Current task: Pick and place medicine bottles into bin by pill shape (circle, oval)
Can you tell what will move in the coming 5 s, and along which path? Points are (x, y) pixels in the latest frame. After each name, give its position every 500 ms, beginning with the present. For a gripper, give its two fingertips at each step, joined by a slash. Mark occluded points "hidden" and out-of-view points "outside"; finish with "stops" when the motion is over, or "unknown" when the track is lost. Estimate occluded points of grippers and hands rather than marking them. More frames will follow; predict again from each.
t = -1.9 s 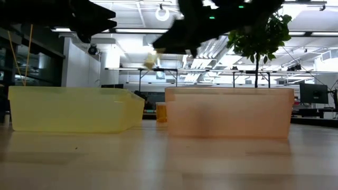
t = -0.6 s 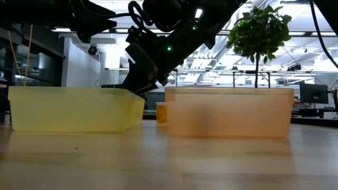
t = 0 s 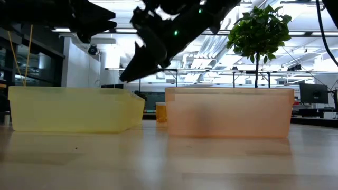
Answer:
robot's left gripper: (116, 15)/(115, 7) (116, 17)/(115, 8) (116, 16)/(114, 8) (116, 16)/(114, 7) (114, 7)/outside outside outside outside outside outside outside
robot's right gripper: (121, 78)/(126, 79) (174, 44)/(177, 48) (206, 11)/(206, 20) (205, 11)/(205, 20) (205, 12)/(205, 20) (205, 12)/(205, 21) (205, 13)/(205, 21) stops

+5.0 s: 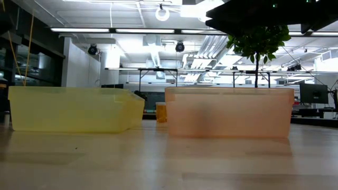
pink medicine bottle: hidden hidden hidden hidden hidden (73, 25) (107, 100) (110, 113) (111, 115) stops
robot's left gripper: outside outside outside outside outside outside (111, 78)/(104, 79) (113, 86)/(106, 88) (117, 83)/(104, 86) (94, 35)/(80, 26) outside

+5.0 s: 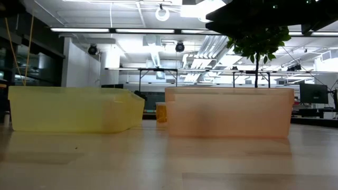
amber medicine bottle: hidden hidden hidden hidden hidden hidden hidden hidden (40, 16) (119, 30) (181, 68)
robot's left gripper: outside outside outside outside outside outside outside outside outside outside (186, 49)/(178, 52)

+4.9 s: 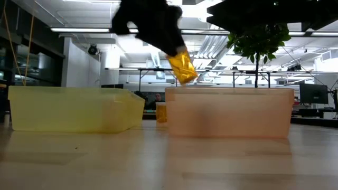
amber medicine bottle: (181, 65) (181, 82) (182, 91) (183, 97) hidden hidden hidden hidden hidden hidden hidden
robot's left gripper: (184, 40)/(176, 42) (185, 59)/(177, 61) (187, 68)/(179, 71) (187, 69)/(178, 71) (167, 53)/(159, 52) (132, 6)/outside (115, 0)/outside (115, 0)/outside (115, 3)/outside (116, 5)/outside (116, 9)/outside
robot's right gripper: (206, 11)/(206, 19) (206, 11)/(206, 19) (206, 11)/(206, 19) (206, 11)/(206, 19) (206, 13)/(206, 21) (206, 12)/(206, 20) (206, 12)/(206, 20) (205, 7)/(204, 18) (277, 22)/(272, 39) outside outside

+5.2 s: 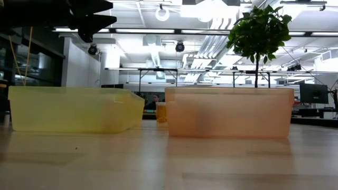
amber medicine bottle: hidden hidden hidden hidden hidden (318, 2) (234, 57) (226, 99) (231, 107) hidden hidden
robot's right gripper: outside outside outside outside outside outside (229, 52)/(229, 54) (225, 90)/(221, 86) (236, 98)/(231, 94) (227, 97)/(225, 95) (222, 98)/(226, 97)

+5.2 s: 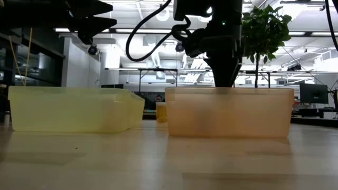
robot's right gripper: (221, 97)/(225, 97) (222, 97)/(226, 97) (236, 64)/(238, 65) (232, 43)/(236, 55) (225, 37)/(227, 50) (231, 21)/(228, 41) outside outside outside outside outside

